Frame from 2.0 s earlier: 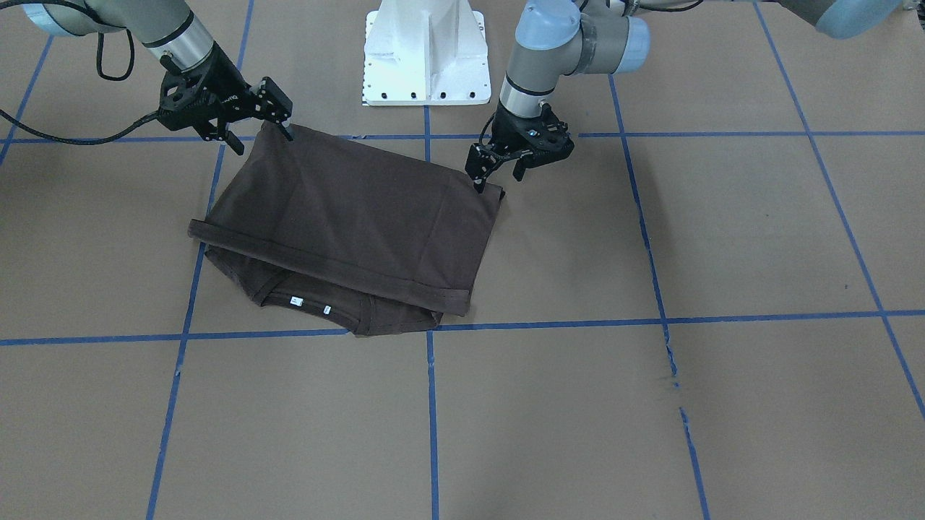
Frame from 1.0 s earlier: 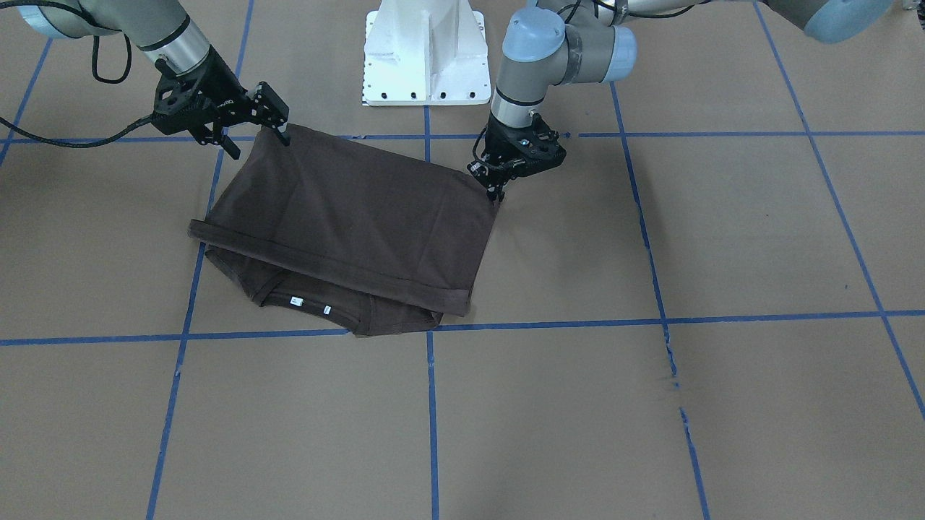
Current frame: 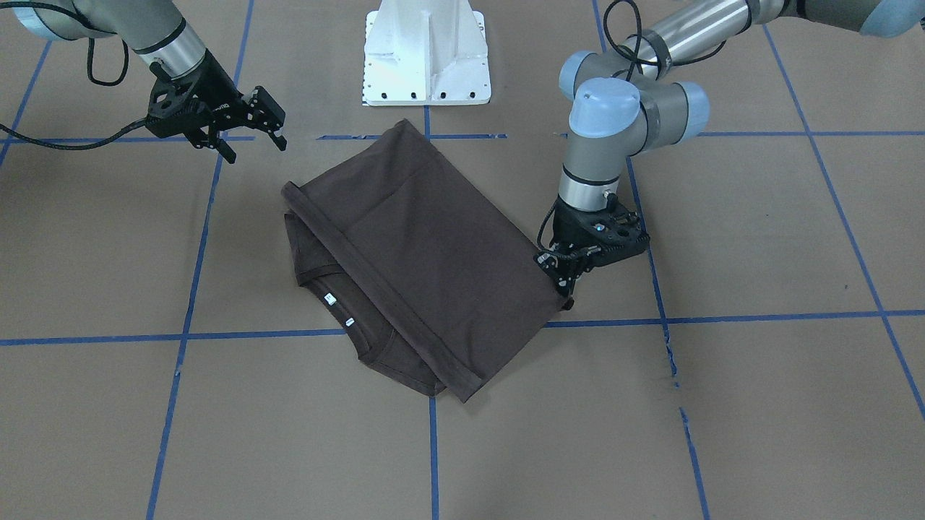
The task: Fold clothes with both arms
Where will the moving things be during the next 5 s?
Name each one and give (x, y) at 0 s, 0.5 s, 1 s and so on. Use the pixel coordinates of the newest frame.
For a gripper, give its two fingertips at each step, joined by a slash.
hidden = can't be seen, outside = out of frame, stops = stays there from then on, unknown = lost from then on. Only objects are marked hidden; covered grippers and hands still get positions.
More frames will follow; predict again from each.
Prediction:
dark brown T-shirt: (416, 263) (421, 290) (423, 309) stops
robot's left gripper: (562, 293)/(561, 293) (538, 379)/(536, 379) (508, 418)/(507, 419) (519, 438)/(503, 440) (592, 419)/(534, 424) (595, 335)/(535, 334) (586, 308)/(528, 306) (580, 304)/(522, 303) (578, 304)/(521, 303) (577, 303)/(520, 302) (568, 297)/(512, 296)
robot's right gripper: (283, 149)/(237, 161) (281, 151)/(234, 162) (279, 152)/(233, 163) (278, 153)/(231, 164) (300, 172)/(251, 180) (357, 187)/(306, 189) (385, 186)/(336, 187) (378, 189)/(331, 186) (370, 188)/(323, 184) (358, 195)/(310, 190) (326, 205)/(278, 200)

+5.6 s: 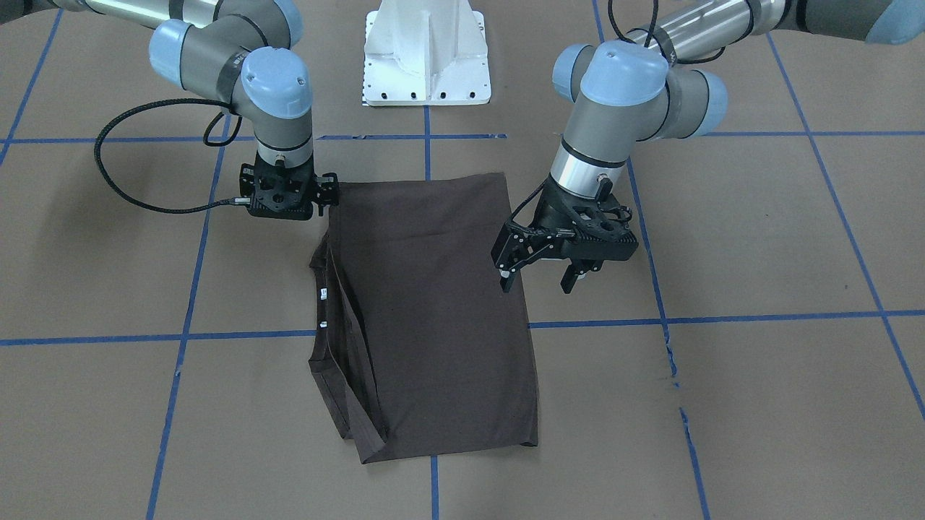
robot's left gripper: (562, 292)/(506, 290) (557, 279)/(501, 275) (565, 259)/(508, 250) (574, 254)/(515, 243) (578, 254)/(519, 242) (578, 254)/(519, 242) (579, 254)/(520, 242) (579, 255)/(520, 243) (574, 250)/(517, 238) (542, 229)/(493, 228) (516, 203)/(478, 216)
robot's right gripper: (318, 211)/(267, 207) (330, 222)/(276, 222) (352, 283)/(297, 285) (366, 327)/(312, 331) (365, 330)/(312, 334) (358, 334)/(304, 338) (339, 343)/(284, 348) (312, 358)/(255, 362) (324, 352)/(266, 357) (341, 282)/(284, 287) (351, 227)/(294, 229)

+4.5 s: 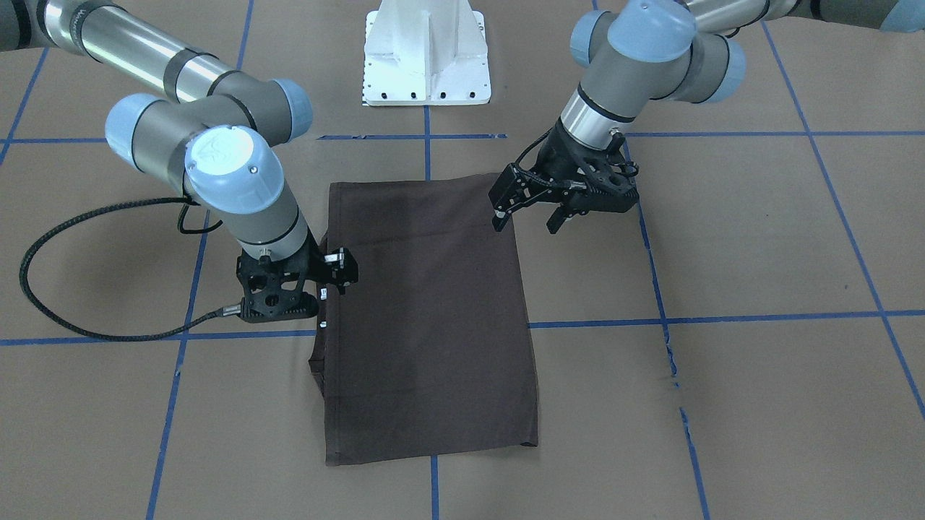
robot's left gripper: (546, 231)/(496, 229) (517, 205)/(479, 218) (509, 181)/(473, 197) (509, 176)/(474, 193) (518, 177)/(485, 195) (516, 178)/(486, 193) (510, 174)/(482, 188) (503, 177)/(485, 187) (500, 179)/(487, 186) (491, 176)/(490, 177) (487, 171)/(487, 171)
robot's right gripper: (340, 290)/(282, 295) (350, 229)/(294, 232) (353, 217)/(298, 218) (353, 216)/(298, 217) (353, 216)/(298, 217) (354, 216)/(299, 217) (353, 216)/(298, 217) (353, 216)/(298, 217) (352, 217)/(297, 217) (351, 217)/(296, 218) (346, 212)/(293, 209)

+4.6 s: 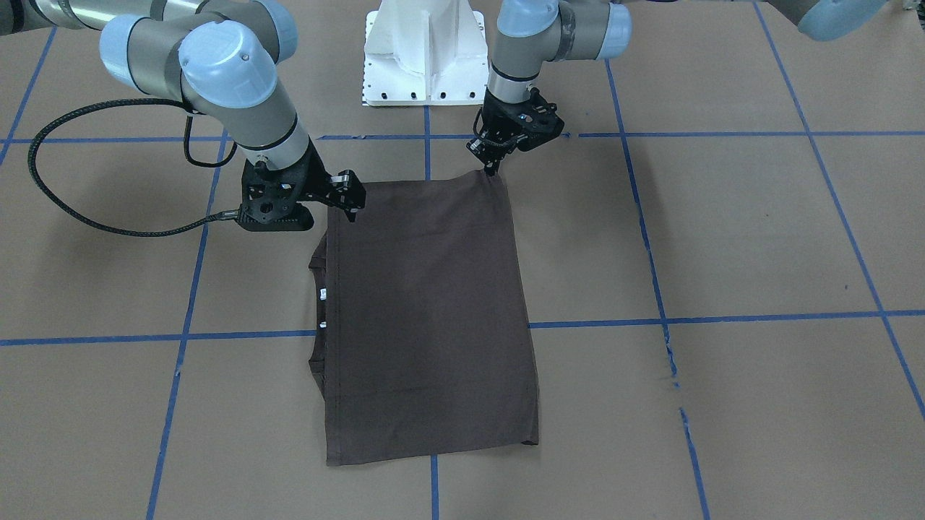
dark brown T-shirt: (422, 319) (422, 319) (422, 318) (422, 318) (422, 318) (422, 318) (422, 318) (422, 317) (422, 316) (426, 299) (433, 262)
robot's left gripper: (490, 175)/(489, 175) (487, 171)/(486, 171) (487, 170)/(486, 171) (487, 170)/(486, 170) (487, 169)/(486, 170) (487, 170)/(486, 170) (488, 170)/(487, 170) (488, 170)/(487, 170) (487, 170)/(487, 170) (485, 158)/(484, 159) (486, 113)/(485, 113)
robot's right gripper: (351, 217)/(296, 218) (349, 208)/(297, 204) (371, 197)/(329, 184) (364, 198)/(325, 181) (358, 204)/(320, 186) (358, 205)/(320, 188) (356, 205)/(327, 192) (354, 204)/(334, 195) (351, 200)/(350, 199) (356, 195)/(354, 194) (357, 147)/(356, 146)

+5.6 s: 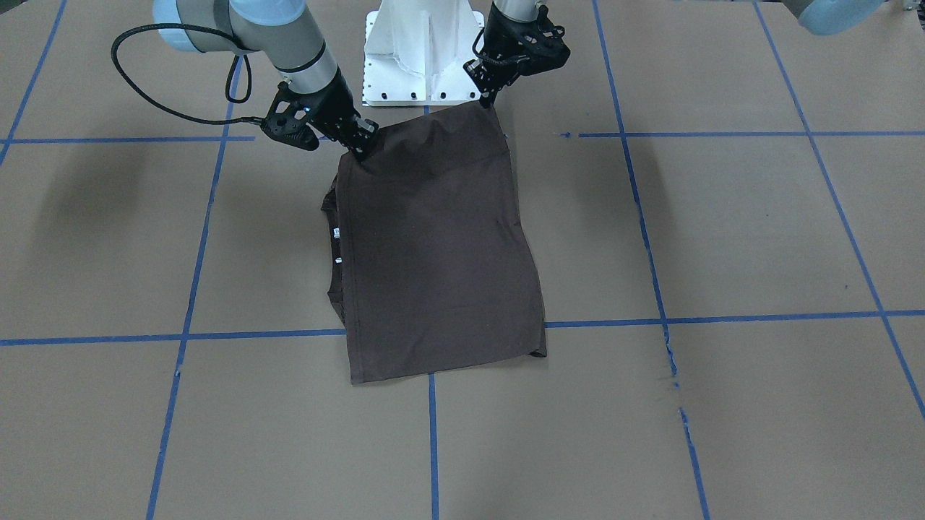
dark brown T-shirt: (432, 247) (437, 270) (441, 294) (440, 302) stops
robot's left gripper: (486, 108)/(484, 109) (506, 148)/(505, 148) (513, 228)/(512, 228) (562, 348)/(542, 357) (595, 359)/(548, 375) (651, 338)/(600, 344) (841, 290)/(778, 283) outside outside outside outside
robot's right gripper: (362, 156)/(360, 155) (370, 219)/(368, 218) (377, 290)/(375, 289) (378, 348)/(370, 343) (368, 382)/(330, 353) (278, 401)/(230, 375) (34, 372)/outside outside outside outside outside

